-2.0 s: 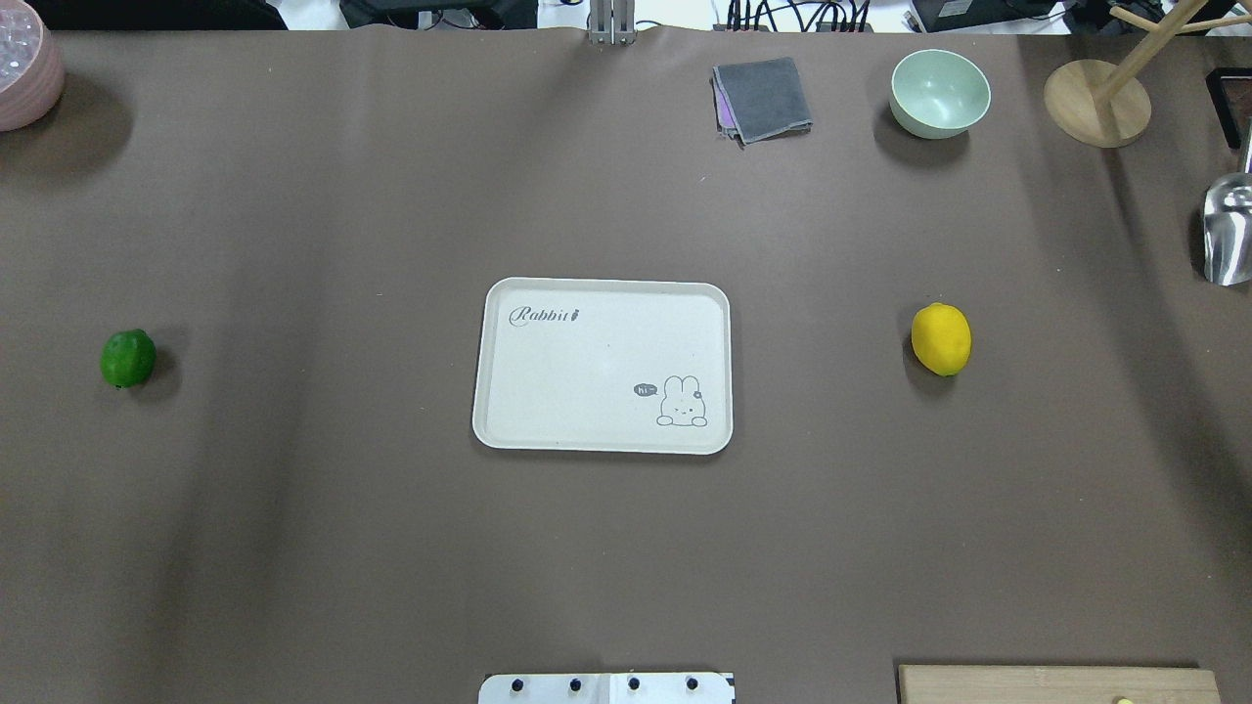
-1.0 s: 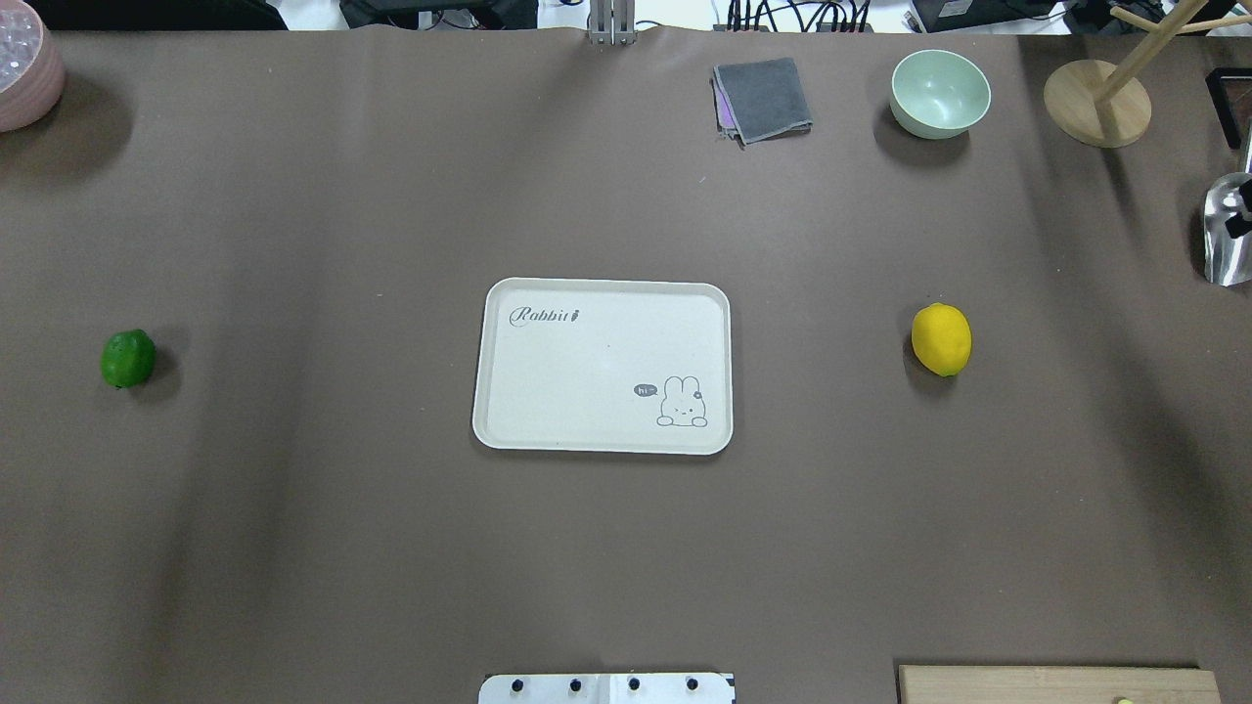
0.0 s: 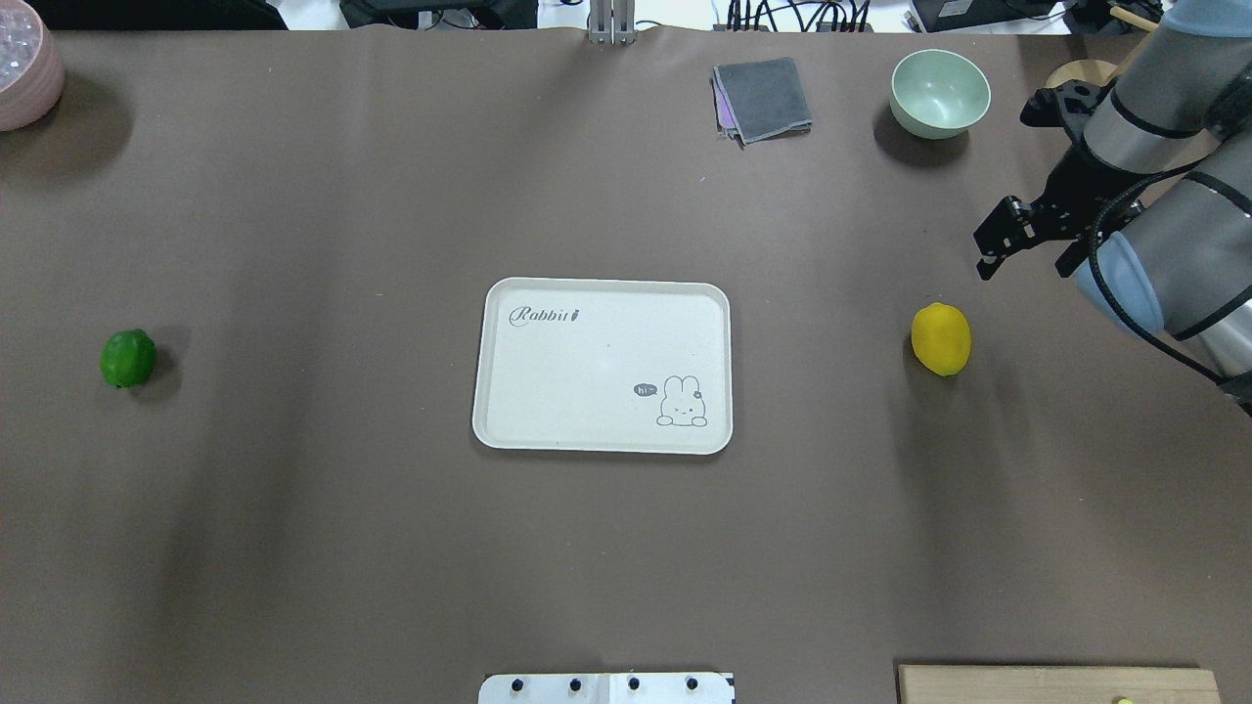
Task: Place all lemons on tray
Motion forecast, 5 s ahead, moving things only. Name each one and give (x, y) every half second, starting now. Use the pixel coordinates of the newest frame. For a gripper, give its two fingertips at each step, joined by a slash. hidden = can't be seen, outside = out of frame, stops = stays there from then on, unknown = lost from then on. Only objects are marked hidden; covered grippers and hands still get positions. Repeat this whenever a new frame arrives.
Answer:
yellow lemon: (941, 338) (941, 338) (941, 338) (941, 339) (939, 340) (884, 306) (784, 303) (715, 326) (700, 334) stops
green lemon: (127, 358) (127, 358) (127, 358) (127, 358) (127, 358) (127, 358) (127, 358) (127, 358) (122, 363) (132, 357) (219, 319)
robot's left gripper: outside outside (13, 267)/(89, 276) (69, 287)/(137, 292) (104, 315)/(170, 317) (103, 329)/(169, 331) (99, 344)/(165, 346) (105, 359)/(171, 362) (112, 381)/(150, 382) (109, 379)/(146, 379) (207, 329)/(242, 332)
robot's right gripper: (982, 277)/(1054, 274) (934, 316)/(1002, 311) (923, 330)/(988, 324) (916, 339)/(979, 331) (918, 339)/(962, 334) (864, 301)/(908, 297) (757, 298)/(804, 303) (690, 319)/(736, 322) (679, 329)/(724, 330) (674, 318)/(739, 321) (728, 261)/(791, 269)

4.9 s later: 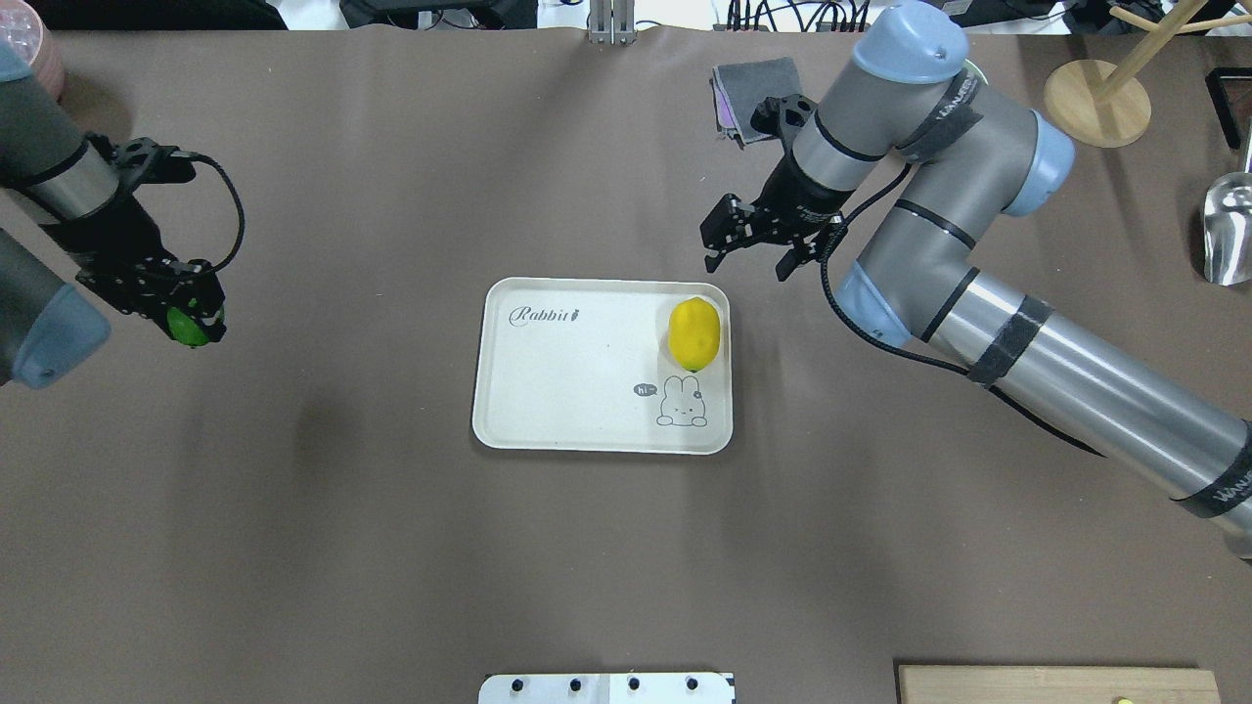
green lemon: (190, 319) (351, 321) (487, 354) (533, 372) stops
robot's left gripper: (181, 336)/(217, 338) (345, 330)/(375, 336) (483, 368)/(515, 370) (521, 385)/(554, 388) (500, 364)/(553, 366) (422, 279)/(490, 275) (239, 212)/(326, 229) outside/(34, 194) outside outside outside
robot's right gripper: (710, 272)/(775, 279) (829, 260)/(888, 266) (961, 273)/(1021, 278) (1109, 239)/(1177, 245) (1246, 231)/outside outside outside outside outside outside outside

